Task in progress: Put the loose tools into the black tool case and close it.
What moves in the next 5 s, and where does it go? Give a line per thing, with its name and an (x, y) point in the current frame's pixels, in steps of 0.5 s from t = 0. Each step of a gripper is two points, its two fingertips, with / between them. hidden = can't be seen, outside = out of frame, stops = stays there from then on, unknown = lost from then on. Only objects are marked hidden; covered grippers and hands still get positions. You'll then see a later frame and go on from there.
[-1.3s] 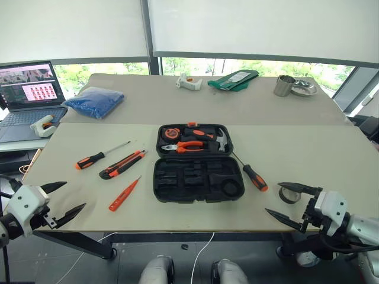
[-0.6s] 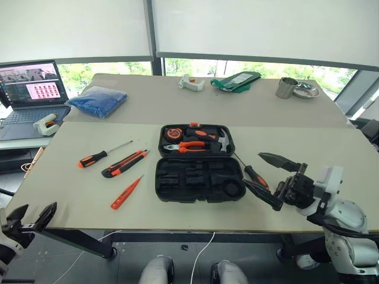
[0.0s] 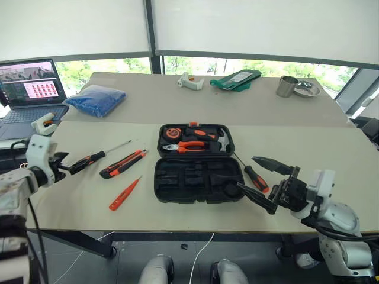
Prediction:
black and orange screwdriver: (102, 156) (132, 158) (162, 161) (187, 162) (190, 161) (191, 162) (190, 162) stops
left gripper: (69, 153)/(91, 160) (105, 156)/(120, 162) (142, 158)/(149, 164) (172, 159)/(174, 164) (178, 156)/(178, 164) (183, 158)/(183, 165) (191, 158)/(192, 162) (192, 154)/(194, 158) (165, 167)/(169, 184) (155, 167)/(162, 194) (166, 160)/(173, 189)
right gripper: (252, 157)/(236, 183) (257, 156)/(242, 181) (262, 154)/(249, 179) (266, 154)/(253, 179) (263, 157)/(251, 183) (260, 158)/(248, 183) (263, 160)/(250, 185) (280, 166)/(264, 188) (302, 184)/(282, 198) (286, 179)/(266, 190) (269, 169)/(257, 176)

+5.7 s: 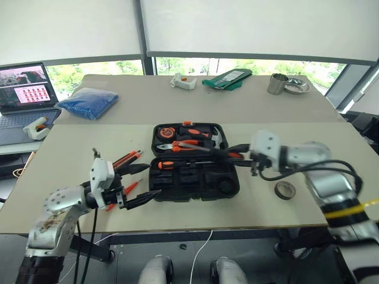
black and orange screwdriver: (214, 151) (200, 169) stops
orange voltage tester pen: (125, 194) (125, 194) (125, 194) (125, 194) (125, 194) (125, 194) (125, 194) (125, 194) (124, 194) (120, 193) (140, 184)
left gripper: (150, 166)/(162, 191) (146, 173)/(156, 198) (146, 170)/(158, 195) (146, 167)/(157, 192) (145, 168)/(157, 192) (144, 168)/(156, 192) (132, 170)/(146, 191) (85, 183)/(105, 199) (75, 198)/(94, 212) (115, 189)/(124, 199) (136, 181)/(140, 188)
right gripper: (228, 149)/(227, 162) (214, 161)/(215, 172) (217, 158)/(218, 172) (218, 154)/(220, 175) (210, 158)/(211, 172) (201, 163)/(202, 170) (202, 163)/(201, 169) (233, 160)/(227, 180) (245, 169)/(238, 199) (222, 156)/(217, 190) (227, 158)/(221, 190)

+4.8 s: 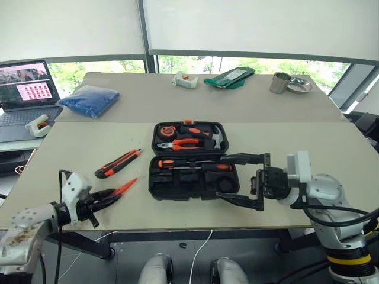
orange voltage tester pen: (119, 192) (172, 173) (173, 174) stops
left gripper: (116, 190)/(122, 195) (166, 169)/(168, 177) (164, 169)/(167, 182) (162, 170)/(166, 186) (170, 162)/(173, 177) (174, 168)/(176, 174) (174, 170)/(175, 174) (96, 187)/(111, 196) (48, 199)/(73, 206) (111, 153)/(127, 163) (120, 154)/(129, 161)
right gripper: (220, 157)/(216, 193) (237, 158)/(230, 186) (235, 159)/(229, 186) (233, 159)/(228, 186) (230, 160)/(226, 186) (226, 159)/(222, 186) (224, 159)/(220, 186) (237, 158)/(228, 183) (245, 154)/(232, 178) (240, 149)/(227, 173) (243, 153)/(229, 177)

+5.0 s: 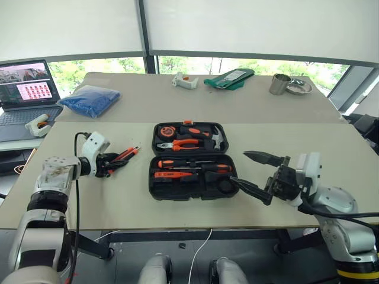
orange and black utility knife: (118, 162) (171, 164) (179, 176) (187, 185) (189, 190) stops
left gripper: (120, 154)/(129, 161) (172, 157)/(174, 172) (181, 170)/(182, 182) (189, 179)/(189, 189) (201, 177)/(203, 191) (192, 179)/(193, 186) (189, 182)/(191, 186) (194, 186)/(195, 189) (184, 170)/(184, 190) (165, 170)/(168, 200) (167, 178)/(171, 209)
right gripper: (243, 153)/(229, 177) (258, 164)/(248, 189) (260, 169)/(250, 195) (261, 173)/(251, 199) (259, 170)/(249, 196) (257, 171)/(247, 197) (255, 171)/(244, 196) (254, 173)/(243, 197) (289, 186)/(273, 207) (314, 193)/(295, 212) (299, 192)/(283, 211)

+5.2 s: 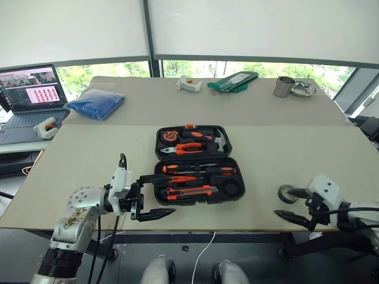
black and orange screwdriver: (189, 167) (187, 167) (185, 166) (185, 166) (185, 166) (184, 166) (188, 172) (203, 181) stops
black and orange screwdriver: (207, 171) (205, 171) (204, 170) (204, 170) (204, 170) (202, 170) (208, 177) (222, 189) stops
orange voltage tester pen: (181, 178) (179, 178) (177, 179) (177, 179) (177, 179) (175, 179) (179, 184) (191, 194) stops
orange and black utility knife: (189, 192) (188, 192) (187, 192) (187, 192) (187, 192) (184, 192) (188, 199) (200, 211) stops
roll of black tape: (288, 192) (261, 186) (229, 177) (229, 185) (229, 186) (227, 186) (232, 196) (248, 211) stops
black tool case: (197, 165) (196, 165) (194, 165) (194, 165) (194, 165) (192, 165) (198, 171) (212, 181) stops
left gripper: (172, 178)/(176, 209) (174, 175)/(179, 206) (176, 172)/(181, 203) (172, 173)/(176, 203) (142, 160)/(150, 175) (150, 165)/(150, 169) (161, 164)/(162, 168) (167, 168)/(170, 174) (149, 156)/(161, 168) (167, 158)/(172, 165) (180, 158)/(180, 162)
right gripper: (288, 191)/(274, 211) (262, 185)/(253, 198) (230, 178)/(226, 185) (229, 184)/(226, 189) (242, 160)/(238, 170) (231, 148)/(232, 151) (231, 159)/(231, 163) (253, 168)/(249, 173) (267, 156)/(254, 162) (251, 158)/(246, 163) (242, 158)/(241, 163)

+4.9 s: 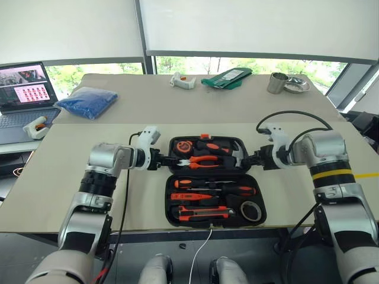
black and orange screwdriver: (203, 183) (202, 180) (201, 177) (201, 177) (201, 177) (201, 177) (196, 167) hidden hidden hidden hidden
black and orange screwdriver: (223, 190) (222, 187) (220, 184) (220, 184) (220, 184) (220, 184) (216, 175) hidden hidden hidden hidden
orange voltage tester pen: (192, 196) (191, 192) (189, 189) (189, 189) (189, 189) (189, 189) (185, 179) hidden hidden hidden hidden
orange and black utility knife: (203, 213) (200, 208) (198, 205) (198, 205) (198, 205) (198, 205) (193, 194) hidden hidden hidden hidden
roll of black tape: (250, 211) (248, 207) (245, 204) (245, 204) (245, 204) (245, 204) (238, 195) hidden hidden hidden hidden
black tool case: (213, 183) (211, 178) (210, 175) (210, 175) (210, 175) (209, 175) (206, 158) (208, 179) (209, 185) (209, 184) (207, 179)
left gripper: (180, 159)/(181, 163) (178, 156)/(178, 159) (176, 153)/(176, 156) (177, 152)/(177, 155) (179, 151)/(179, 154) (172, 151)/(172, 155) (164, 140)/(165, 144) (145, 161)/(151, 176) (139, 161)/(145, 170) (171, 151)/(172, 154) (178, 155)/(180, 158)
right gripper: (242, 159)/(241, 163) (242, 156)/(241, 160) (242, 153)/(242, 157) (241, 154)/(241, 157) (240, 154)/(240, 157) (240, 154)/(240, 157) (244, 144)/(243, 148) (259, 168)/(255, 177) (272, 193)/(268, 199) (246, 209)/(245, 211) (246, 196)/(245, 199)

